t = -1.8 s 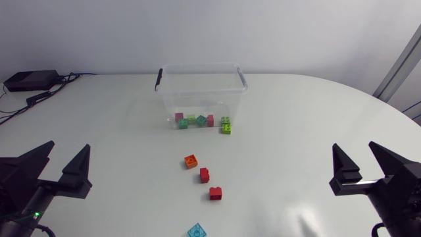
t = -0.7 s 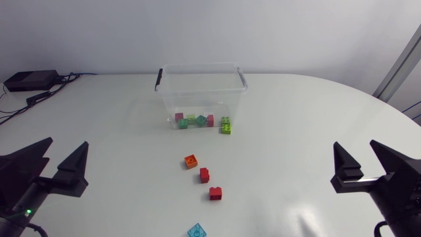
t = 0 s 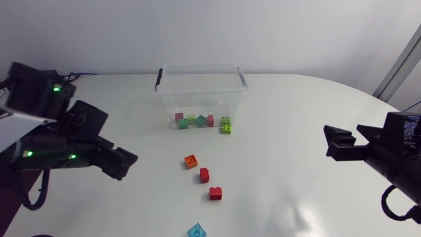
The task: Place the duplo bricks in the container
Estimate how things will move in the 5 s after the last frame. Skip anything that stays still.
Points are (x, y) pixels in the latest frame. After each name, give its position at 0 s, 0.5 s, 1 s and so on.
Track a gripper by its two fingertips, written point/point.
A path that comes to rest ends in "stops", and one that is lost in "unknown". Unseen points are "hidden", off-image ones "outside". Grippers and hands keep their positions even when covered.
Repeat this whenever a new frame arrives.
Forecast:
light blue duplo brick: (197, 232) (197, 232) hidden hidden hidden hidden (180, 109) (182, 102) (184, 95) (193, 96) (205, 105)
red duplo brick: (216, 194) (216, 194) (216, 194) (216, 194) (216, 194) (216, 194) (216, 194) (215, 193) (215, 193) (215, 192) (217, 183)
robot's left gripper: (112, 149)/(136, 164) (161, 192)/(178, 214) (177, 217)/outside (186, 224)/outside (187, 235)/outside (178, 193)/(186, 201) (173, 116)/(182, 121) (175, 82)/(183, 85) (179, 80)/(186, 82) (173, 72)/(191, 77) (152, 61)/(176, 67)
robot's right gripper: (322, 128)/(358, 128) (313, 134)/(346, 136) (295, 138)/(326, 140) (293, 140)/(324, 142) (293, 140)/(324, 142) (266, 154)/(296, 151) (229, 174)/(251, 159) (223, 198)/(235, 171) (216, 200)/(226, 173) (214, 198)/(223, 173) (219, 193)/(222, 183)

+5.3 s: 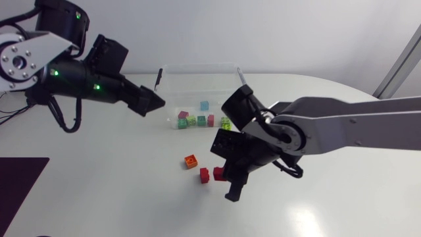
red duplo brick: (220, 174) (220, 118) (222, 82) (224, 75) (221, 85) (215, 103) hidden hidden hidden hidden hidden
orange duplo brick: (191, 161) (191, 161) (191, 161) (191, 161) (189, 154) (187, 143) (176, 102) (175, 71) (180, 65) (182, 70) hidden
lime green duplo brick: (226, 121) hidden (226, 121) (226, 121) (222, 120) (217, 118) hidden hidden hidden hidden hidden
robot's left gripper: (145, 99)/(166, 111) (163, 151)/(178, 169) (175, 164)/(189, 183) (182, 163)/(194, 180) (186, 166)/(193, 176) (184, 156)/(188, 162) (168, 113)/(174, 118) (173, 83)/(180, 86) (176, 67)/(184, 69) (170, 75)/(186, 80) (143, 56)/(166, 61)
robot's right gripper: (224, 177)/(226, 169) (224, 121)/(228, 115) (225, 85)/(231, 81) (227, 75)/(233, 72) (225, 75)/(237, 68) (222, 81)/(245, 67) (210, 141)/(227, 120) (204, 176)/(215, 150) (202, 186)/(209, 159) (202, 190)/(207, 164) (205, 191)/(208, 171)

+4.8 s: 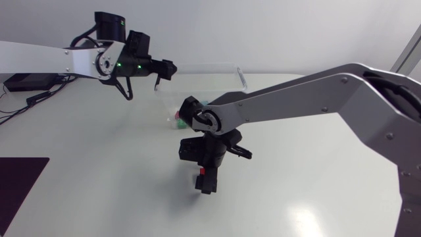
light blue duplo brick: (205, 105) (205, 105) hidden (205, 105) (205, 105) (205, 105) (205, 103) (208, 105) (212, 111) stops
red duplo brick: hidden hidden hidden hidden (214, 107) (213, 106) hidden hidden hidden (224, 117) hidden
orange duplo brick: hidden hidden (195, 111) (195, 111) (195, 111) (195, 111) (196, 110) (199, 111) (203, 112) (205, 113) (207, 111)
red duplo brick: (205, 175) (203, 182) hidden (211, 98) hidden (222, 104) hidden hidden hidden (232, 126) (234, 123)
clear plastic container: (201, 95) (201, 95) (201, 95) (201, 95) (201, 95) (201, 95) (200, 94) (203, 94) (208, 95) (210, 96) (212, 93)
lime green duplo brick: hidden hidden hidden (216, 117) (216, 117) (215, 117) (214, 116) (216, 118) (220, 122) (223, 124) (224, 120)
red duplo brick: (180, 115) (180, 115) (180, 115) (180, 115) (180, 115) (180, 115) (180, 114) (183, 113) (186, 112) (189, 111) (189, 110)
robot's left gripper: (158, 68)/(179, 73) (127, 54)/(151, 59) (113, 69)/(140, 76) (99, 85)/(127, 93) (95, 105)/(123, 116) (96, 113)/(124, 125) (95, 118)/(124, 130) (96, 119)/(124, 130) (96, 120)/(125, 132) (94, 119)/(123, 131) (96, 123)/(124, 135)
robot's right gripper: (204, 191)/(207, 167) (205, 187)/(206, 177) (204, 167)/(206, 156) (213, 102)/(219, 93) (217, 75)/(224, 69) (215, 80)/(232, 71) (218, 93)/(241, 83) (217, 117)/(238, 106) (216, 88)/(240, 78) (222, 120)/(245, 108) (228, 119)/(247, 110)

